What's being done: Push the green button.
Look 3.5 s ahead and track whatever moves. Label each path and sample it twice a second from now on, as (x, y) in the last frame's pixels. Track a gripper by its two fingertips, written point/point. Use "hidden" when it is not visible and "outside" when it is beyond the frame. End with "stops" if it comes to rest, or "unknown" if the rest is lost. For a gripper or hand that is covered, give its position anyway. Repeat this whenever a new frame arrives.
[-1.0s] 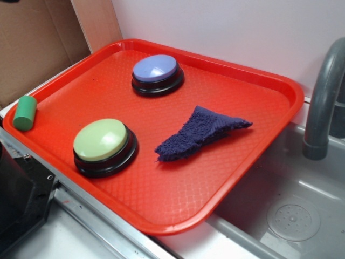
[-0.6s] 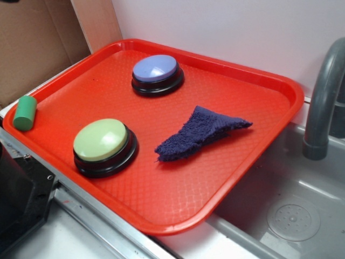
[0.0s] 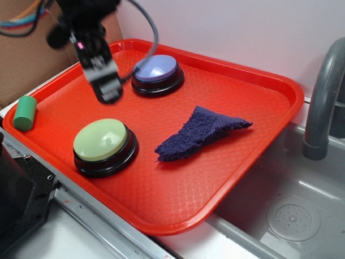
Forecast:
robot's right gripper: (101, 67)/(116, 97) (150, 110)/(163, 142) (88, 113)/(101, 142) (77, 134)/(93, 162) (72, 132)/(89, 158) (76, 128)/(97, 149) (83, 137)/(103, 160) (49, 80)/(72, 98)

